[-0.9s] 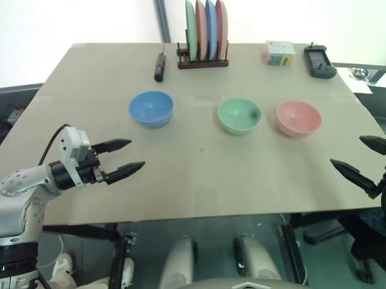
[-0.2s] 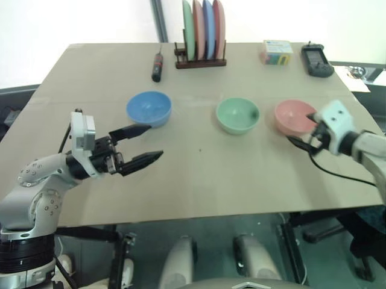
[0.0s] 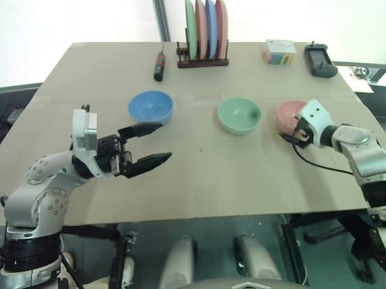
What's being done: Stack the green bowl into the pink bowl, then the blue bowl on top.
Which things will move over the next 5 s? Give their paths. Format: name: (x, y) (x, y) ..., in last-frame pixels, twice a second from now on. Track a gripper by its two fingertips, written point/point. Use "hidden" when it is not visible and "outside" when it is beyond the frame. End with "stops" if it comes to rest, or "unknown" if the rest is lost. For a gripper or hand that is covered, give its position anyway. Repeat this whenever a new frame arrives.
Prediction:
pink bowl: (298, 119) (290, 126) (241, 151) (212, 146) stops
green bowl: (238, 116) (238, 116) (238, 116) (238, 115) (236, 115) (244, 113) (230, 98) (211, 137) (213, 143) stops
blue bowl: (149, 109) (149, 109) (149, 109) (149, 109) (149, 109) (149, 109) (149, 109) (149, 109) (149, 109) (149, 106) (164, 99)
left gripper: (162, 125)/(172, 154) (162, 123)/(173, 150) (155, 118)/(171, 139) (150, 123)/(163, 145) (129, 141)/(136, 169) (115, 152)/(120, 183) (121, 149)/(128, 178) (123, 146)/(132, 172) (125, 108)/(143, 135) (151, 111)/(159, 123) (170, 113)/(177, 120)
right gripper: (295, 117)/(279, 134) (281, 135)/(271, 141) (239, 163)/(229, 176) (214, 150)/(207, 173) (230, 127)/(226, 152) (244, 125)/(239, 135) (235, 118)/(226, 127) (209, 141)/(209, 162) (236, 102)/(223, 133) (255, 101)/(235, 132) (279, 115)/(257, 143)

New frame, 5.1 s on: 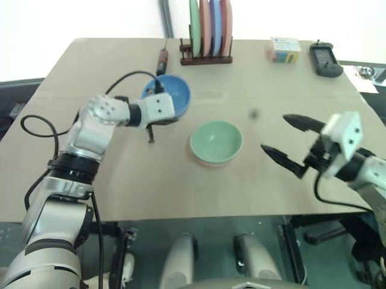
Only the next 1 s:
blue bowl: (166, 98) (207, 111) (212, 139)
left gripper: (172, 113)/(179, 120) (206, 125)/(210, 135) (201, 115)/(205, 139)
right gripper: (282, 117)/(261, 145) (314, 148)/(290, 181) (300, 143)/(279, 169)

